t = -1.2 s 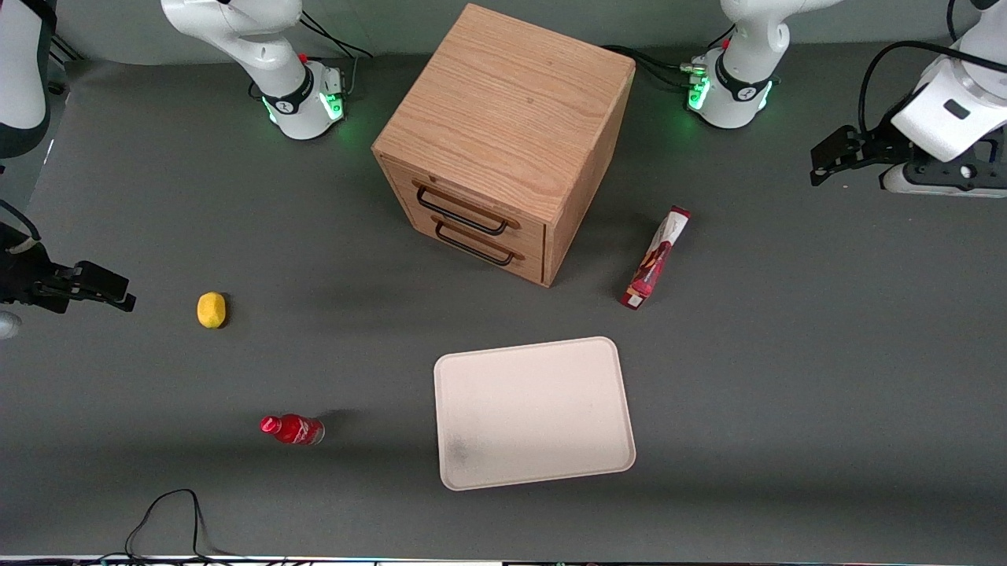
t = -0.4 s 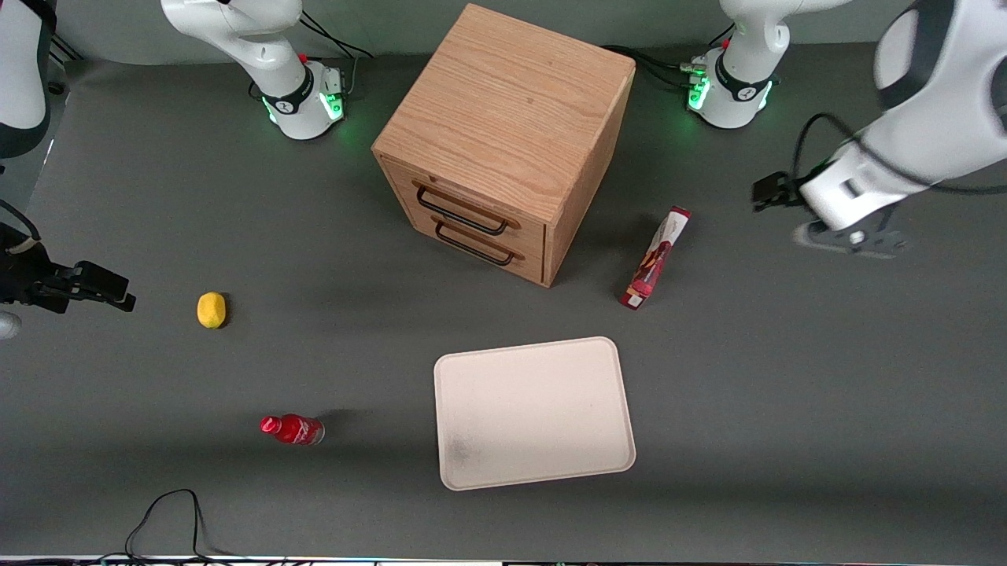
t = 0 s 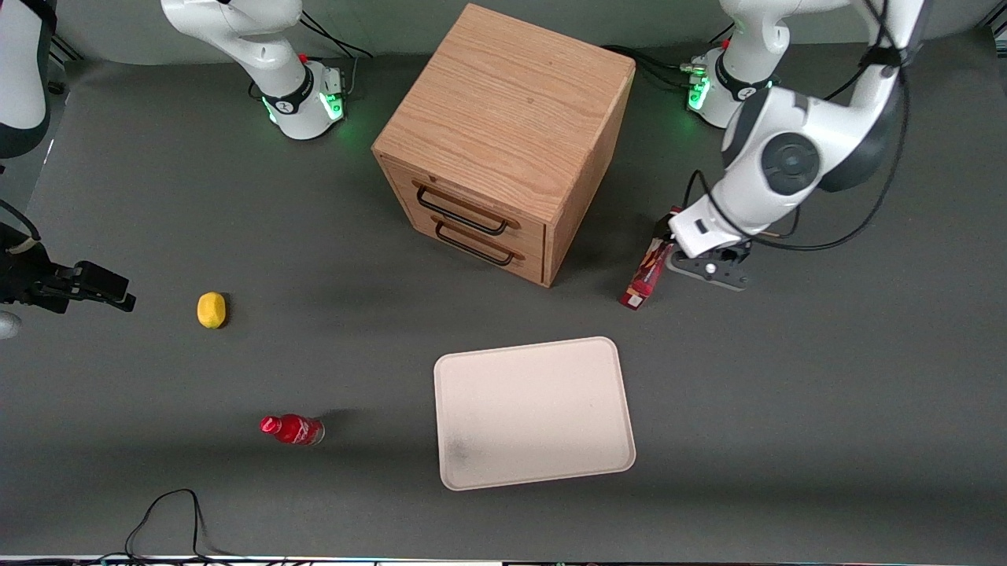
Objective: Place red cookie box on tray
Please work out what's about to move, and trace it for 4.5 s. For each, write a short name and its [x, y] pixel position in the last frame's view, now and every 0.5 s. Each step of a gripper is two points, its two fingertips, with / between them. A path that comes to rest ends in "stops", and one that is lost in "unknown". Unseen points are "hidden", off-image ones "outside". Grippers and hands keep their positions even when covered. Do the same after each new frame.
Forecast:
red cookie box: [656, 258] [656, 258] [656, 258] [665, 267] [659, 321] [645, 356] [629, 379] [615, 399] stops
right gripper: [678, 267]/[716, 280] [638, 272]/[670, 284] [640, 275]/[658, 283] [657, 294]/[677, 299] [660, 355]/[686, 359] [646, 390]/[672, 393] [627, 411]/[651, 413] [618, 427]/[641, 427] [699, 390]/[737, 388] [781, 353]/[832, 348]

